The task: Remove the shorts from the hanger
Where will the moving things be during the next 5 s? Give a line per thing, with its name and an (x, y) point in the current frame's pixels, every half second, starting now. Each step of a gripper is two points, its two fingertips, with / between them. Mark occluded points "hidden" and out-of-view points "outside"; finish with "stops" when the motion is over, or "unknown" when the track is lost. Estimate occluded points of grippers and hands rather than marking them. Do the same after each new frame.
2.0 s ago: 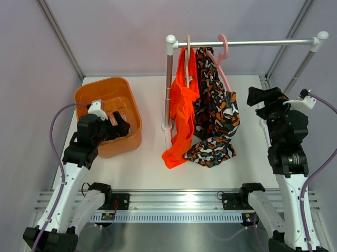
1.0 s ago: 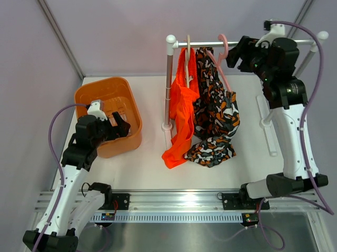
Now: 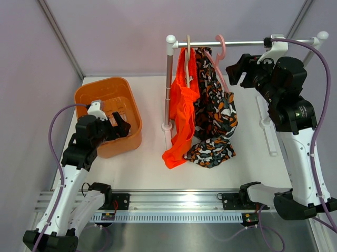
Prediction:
camouflage shorts: (213, 113) (213, 113) (213, 113) (211, 113) (215, 114) (222, 118) (228, 133) (234, 143) (236, 145) stops
pink hanger: (216, 73) (216, 73) (216, 73) (216, 72) (221, 74) (229, 78) (239, 95) (249, 112) (250, 116) stops
robot's left gripper: (112, 128)/(129, 125) (113, 128)/(130, 125) (113, 128)/(130, 125) (113, 128)/(130, 125) (113, 128)/(130, 125) (116, 123)/(133, 122) (136, 99)/(152, 103) (178, 81)/(198, 93) (209, 97)/(230, 111) (212, 95)/(234, 107) (212, 96)/(233, 105)
robot's right gripper: (227, 68)/(245, 67) (212, 70)/(228, 68) (211, 64)/(222, 62) (209, 64)/(219, 62) (214, 63)/(215, 62) (227, 65)/(228, 65) (233, 83)/(234, 83) (242, 102)/(243, 102) (241, 104)/(242, 104) stops

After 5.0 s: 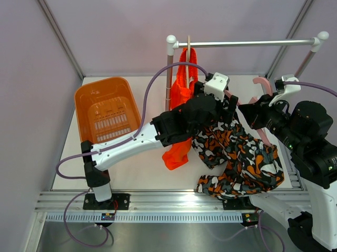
camouflage shorts: (236, 145) (237, 151) (239, 160) (240, 163) (240, 166) (241, 187) (202, 177) (132, 124) (117, 101) (120, 103) (114, 99)
pink hanger: (249, 116) (248, 116) (248, 118) (250, 118) (251, 116) (245, 111) (241, 102) (243, 100) (242, 99) (239, 101) (236, 103)
robot's left gripper: (212, 96)/(234, 105) (216, 95)/(216, 95) (203, 84)/(203, 84) (205, 85)/(205, 85) (213, 98)/(213, 98) (234, 146)/(234, 146) (198, 137)/(198, 137) (101, 53)/(101, 53) (71, 15)/(71, 15) (66, 12)/(66, 12) (59, 24)/(59, 24)
robot's right gripper: (240, 105)/(241, 105) (241, 106)/(242, 106) (243, 109)/(244, 109) (246, 109)/(247, 109) (250, 105)/(251, 105) (243, 90)/(244, 90) (241, 81)/(242, 81) (244, 78)/(244, 78) (242, 77)/(243, 77) (238, 79)/(239, 79) (233, 81)/(234, 81)

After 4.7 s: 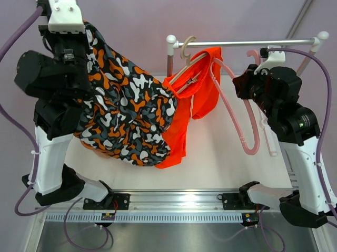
camouflage shorts: (121, 103) (109, 97) (100, 91) (97, 87) (107, 106) (111, 121) stops
pink hanger: (237, 101) (235, 104) (233, 105) (232, 104) (231, 108) (230, 112) (232, 114) (237, 109) (247, 99) (255, 85) (254, 78)
robot's left gripper: (68, 15)/(68, 15) (57, 25)/(57, 24) outside outside (84, 46)/(84, 46) (100, 95)/(100, 95) (101, 108)/(108, 100) (98, 106)/(111, 93) (101, 91)/(117, 80) (99, 89)/(117, 81) (102, 97)/(120, 90)
robot's right gripper: (236, 79)/(236, 79) (232, 81)/(233, 81) (229, 83)/(230, 82) (228, 83)/(228, 83) (226, 86)/(227, 86) (226, 91)/(226, 91) (228, 93)/(229, 93) (232, 91)/(233, 91) (244, 78)/(245, 77) (255, 64)/(256, 64) (254, 59)/(255, 59)

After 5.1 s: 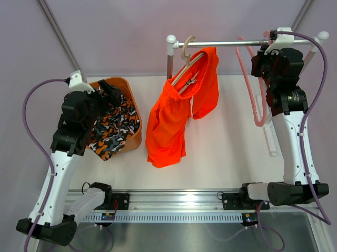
robot's left gripper: (102, 97)/(120, 90) (104, 100)/(122, 93) (105, 101)/(123, 94) (105, 101)/(123, 94) (105, 101)/(123, 94) (105, 101)/(123, 94) (106, 101)/(124, 95) stops
robot's right gripper: (254, 59)/(255, 59) (257, 59)/(258, 59) (253, 58)/(254, 58) (253, 59)/(254, 59) (250, 63)/(256, 63) (249, 62)/(261, 64) (260, 70)/(278, 75) (248, 77)/(263, 79) (189, 76)/(204, 76) (183, 64)/(200, 65) (178, 62)/(194, 64)

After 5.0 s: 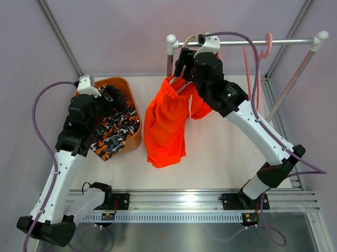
orange shorts: (177, 108) (184, 108) (191, 111) (192, 111) (191, 110) (191, 110) (188, 109) (187, 109) (194, 104) (204, 112) (216, 131)
beige hanger: (189, 71) (191, 70) (192, 71) (192, 72) (192, 73) (192, 73) (191, 72) (191, 72) (200, 68) (210, 79) (221, 98)
robot's left gripper: (107, 102)/(125, 97) (107, 102)/(125, 97) (107, 102)/(125, 97) (107, 102)/(125, 97) (107, 103)/(125, 98) (107, 103)/(125, 98) (107, 103)/(125, 98) (107, 103)/(126, 98) (111, 102)/(129, 98) (129, 92)/(148, 92) (174, 91)/(195, 95)
robot's right gripper: (177, 62)/(194, 64) (183, 65)/(191, 66) (194, 65)/(202, 66) (190, 64)/(199, 64) (195, 63)/(207, 63) (186, 67)/(197, 65) (183, 66)/(191, 65) (188, 65)/(188, 65) (197, 64)/(198, 64) (208, 73)/(209, 72) (220, 93)/(221, 93)

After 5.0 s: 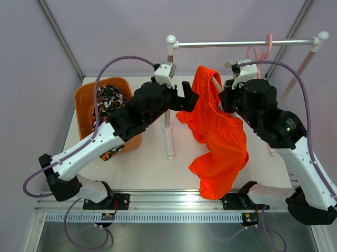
orange shorts: (217, 132) (219, 136) (219, 137) (219, 138) (222, 139) (224, 140) (225, 142) (225, 145) (222, 151) (210, 170) (169, 137)
beige hanger: (222, 99) (224, 102) (224, 102) (224, 104) (227, 106) (229, 109) (231, 111) (230, 109) (228, 104) (226, 101) (226, 99)
robot's left gripper: (178, 91)/(198, 95) (194, 89)/(215, 92) (195, 91)/(216, 94) (203, 89)/(212, 90) (207, 85)/(207, 85) (203, 80)/(203, 80) (201, 78)/(201, 78) (205, 90)/(205, 90) (210, 112)/(210, 112) (211, 157)/(211, 157) (161, 91)/(161, 91)
robot's right gripper: (221, 94)/(221, 94) (222, 98)/(223, 98) (222, 98)/(223, 98) (221, 100)/(222, 100) (224, 103)/(225, 103) (228, 106)/(229, 106) (231, 107)/(232, 107) (232, 105)/(233, 105) (230, 98)/(231, 98) (224, 87)/(225, 87) (227, 83)/(227, 83)

